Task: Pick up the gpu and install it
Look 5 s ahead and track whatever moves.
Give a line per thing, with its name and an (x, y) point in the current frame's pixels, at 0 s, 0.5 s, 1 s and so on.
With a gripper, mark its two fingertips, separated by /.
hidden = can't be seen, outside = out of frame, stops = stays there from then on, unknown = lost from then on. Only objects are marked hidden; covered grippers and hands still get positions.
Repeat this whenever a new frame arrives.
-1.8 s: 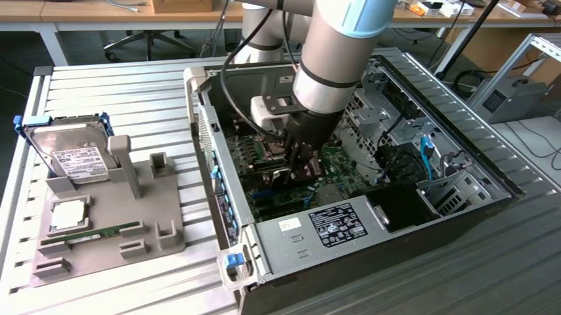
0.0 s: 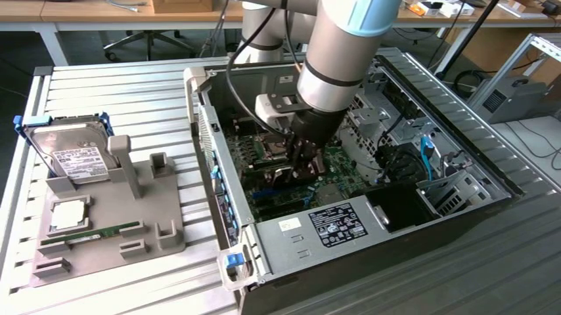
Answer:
dark graphics card: (284, 180) (285, 179) (286, 177) (287, 176) (287, 175) (286, 175) (286, 174) (286, 173) (286, 172) (287, 169) (287, 166)
gripper: (291, 169)/(295, 177) (292, 168)/(295, 176) (292, 166)/(296, 174) (296, 165)/(300, 173) (297, 164)/(301, 172) (297, 164)/(301, 172) (297, 164)/(300, 172) (297, 163)/(300, 171) (297, 162)/(300, 170) (297, 159)/(301, 167) (298, 157)/(301, 165)

